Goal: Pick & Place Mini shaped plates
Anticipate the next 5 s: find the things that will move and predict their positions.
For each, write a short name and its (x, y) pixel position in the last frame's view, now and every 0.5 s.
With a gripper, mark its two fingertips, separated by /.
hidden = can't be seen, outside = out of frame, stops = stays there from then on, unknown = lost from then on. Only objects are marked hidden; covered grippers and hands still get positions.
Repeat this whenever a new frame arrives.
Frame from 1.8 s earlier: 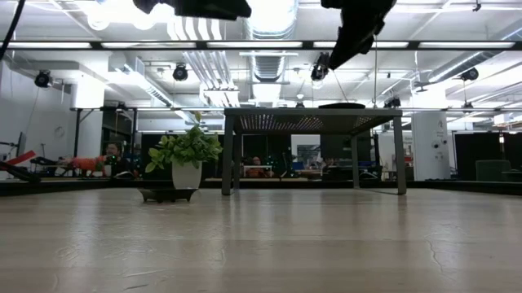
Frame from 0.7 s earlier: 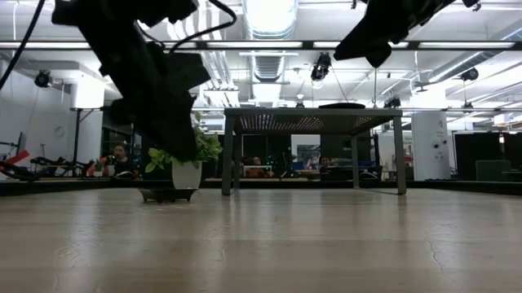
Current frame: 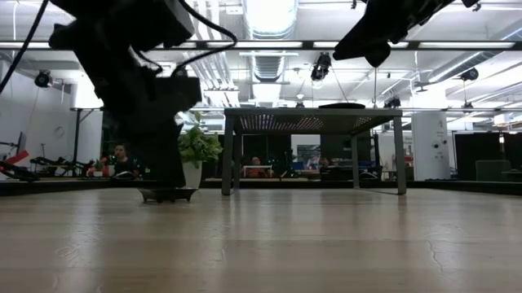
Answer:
small dark square plate: (167, 195) (196, 165) (225, 135) (264, 65) (286, 54) (289, 77) (290, 87) (290, 94) (288, 97) (289, 102) (291, 108)
robot's left gripper: (189, 163)/(196, 161) (188, 178)/(194, 178) (228, 128)/(228, 128) (262, 41)/(262, 41) (277, 36)/(277, 36) (279, 59)/(279, 59) (282, 74)/(282, 74) (283, 78)/(283, 78) (283, 81)/(283, 81) (282, 85)/(282, 85) (281, 84)/(285, 86)
robot's right gripper: (335, 53)/(334, 58) (333, 50)/(332, 54) (338, 45)/(335, 51) (363, 7)/(362, 7) (393, 21)/(393, 21) (398, 32)/(398, 32) (399, 36)/(399, 36) stops

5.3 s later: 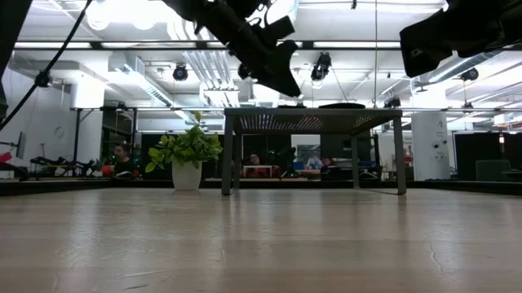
robot's left gripper: (283, 80)/(289, 79) (275, 47)/(275, 47) (190, 48)/(190, 48) (151, 51)/(151, 51) (141, 57)/(141, 57) (140, 62)/(140, 62) stops
robot's right gripper: (400, 37)/(400, 37) (410, 33)/(410, 33) (420, 37)/(420, 37) (425, 36)/(425, 36) (424, 45)/(424, 45) (425, 59)/(425, 59) stops

